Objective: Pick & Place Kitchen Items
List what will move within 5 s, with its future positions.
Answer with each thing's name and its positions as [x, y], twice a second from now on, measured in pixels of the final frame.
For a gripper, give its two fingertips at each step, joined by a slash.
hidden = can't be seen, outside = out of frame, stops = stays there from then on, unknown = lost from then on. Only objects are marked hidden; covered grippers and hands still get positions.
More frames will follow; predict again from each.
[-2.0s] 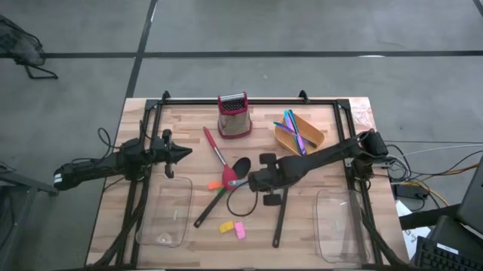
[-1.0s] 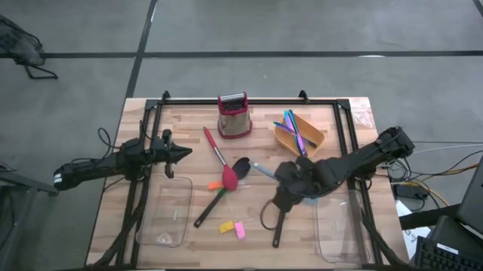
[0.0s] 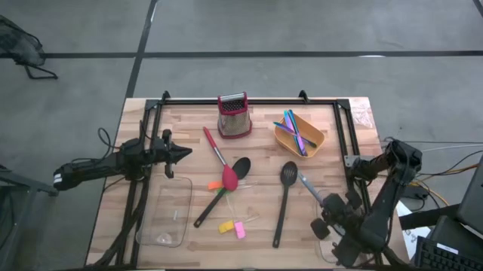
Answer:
light blue spoon: [324, 206] [337, 219] [338, 223] stops
robot's right gripper: [321, 205]/[323, 203] [335, 217]/[337, 215] [337, 223]/[339, 222] [336, 224]/[343, 220] [323, 216]/[329, 210] [300, 199]/[304, 193] [282, 195]/[284, 189] [276, 203]/[275, 196] [281, 209]/[276, 201] [289, 202]/[283, 196] [284, 203]/[280, 198]

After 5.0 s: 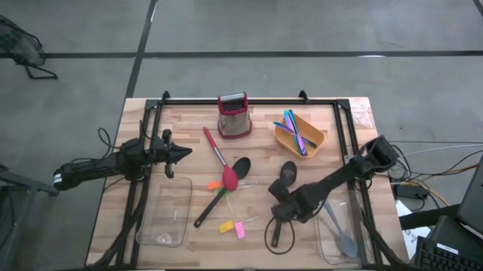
black slotted spoon: [283, 202] [278, 198] [273, 195] [268, 191] [276, 190] [296, 198] [316, 211] [332, 215] [336, 217] [337, 218] [338, 220]
robot's right gripper: [284, 203]/[280, 198] [280, 201]/[279, 200] [271, 192]/[271, 192] [262, 187]/[262, 186] [280, 185]/[280, 184] [296, 199]/[297, 198] [314, 214]/[315, 213] [333, 217]/[334, 217] [337, 217]/[338, 217] stops

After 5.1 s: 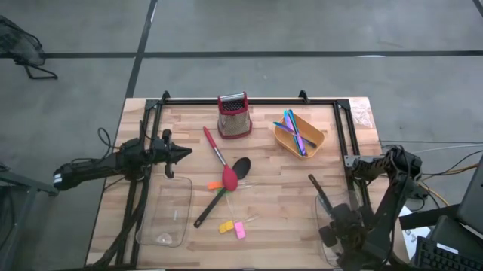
robot's right gripper: [334, 219]/[341, 216] [324, 216]/[329, 212] [310, 207]/[313, 204] [298, 194]/[302, 189] [268, 185]/[269, 181] [245, 181]/[245, 178] [239, 165]/[239, 161] [232, 164]/[233, 155] [242, 160]/[242, 159] [273, 160]/[273, 160] [279, 161]/[279, 161]

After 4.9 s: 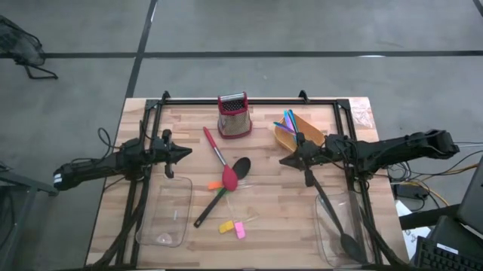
red spoon: [220, 160] [220, 160] [220, 160] [220, 160] [221, 160] [224, 160] [227, 157] [230, 157] [233, 157] [229, 161] [224, 165]
black solid spoon: [223, 191] [223, 191] [223, 191] [223, 191] [223, 191] [223, 191] [223, 190] [228, 185] [233, 181] stops
robot's left gripper: [192, 151]/[192, 152] [183, 138]/[183, 139] [195, 136]/[196, 137] [212, 142]/[214, 150] [220, 146]/[219, 155] [221, 148]/[219, 157] [222, 150]/[221, 154] [227, 148]/[227, 151] [230, 154]/[230, 157] [223, 159]/[223, 162] [221, 163]/[221, 166]
robot's right gripper: [279, 161]/[279, 161] [279, 162]/[279, 162] [279, 162]/[279, 162] [279, 160]/[279, 160] [280, 162]/[280, 162] [280, 163]/[280, 163] [280, 162]/[280, 162] [280, 163]/[280, 163] [276, 165]/[276, 165] [256, 166]/[256, 158] [250, 164]/[251, 153]

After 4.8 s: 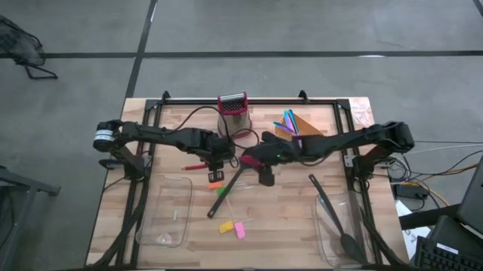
red spoon: [225, 164] [223, 166] [228, 166] [246, 157] [259, 147] [263, 142] [260, 140] [256, 137] [254, 136] [255, 143] [257, 153]
robot's left gripper: [222, 162]/[222, 165] [221, 164]/[221, 167] [227, 162]/[228, 167] [233, 136]/[237, 148] [224, 126]/[227, 139] [211, 125]/[215, 138] [211, 127]/[214, 139] [233, 129]/[236, 141] [240, 128]/[244, 140] [241, 131]/[242, 134] [245, 137]/[245, 140]
robot's right gripper: [249, 167]/[250, 156] [250, 163]/[251, 155] [261, 160]/[261, 159] [276, 155]/[276, 155] [293, 147]/[293, 147] [297, 146]/[298, 145] [293, 143]/[293, 142] [289, 142]/[289, 142] [287, 142]/[287, 141] [286, 145]/[287, 144] [285, 155]/[286, 152]

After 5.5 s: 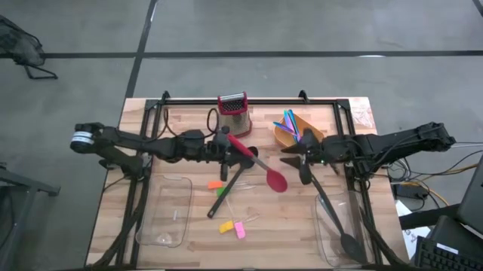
red spoon: [258, 163] [266, 176] [273, 183] [275, 185] [275, 182] [292, 178] [314, 193] [327, 205] [334, 215] stops
robot's left gripper: [251, 150]/[251, 153] [263, 161]/[263, 164] [270, 168]/[270, 171] [270, 170]/[270, 173] [271, 168]/[270, 173] [267, 167]/[267, 172] [261, 160]/[260, 170] stops
robot's right gripper: [280, 159]/[282, 152] [273, 158]/[274, 149] [264, 165]/[264, 154] [259, 166]/[259, 156] [259, 163]/[259, 161] [274, 159]/[274, 157] [296, 172]/[296, 170] [306, 184]/[306, 182] [309, 192]/[309, 190] stops

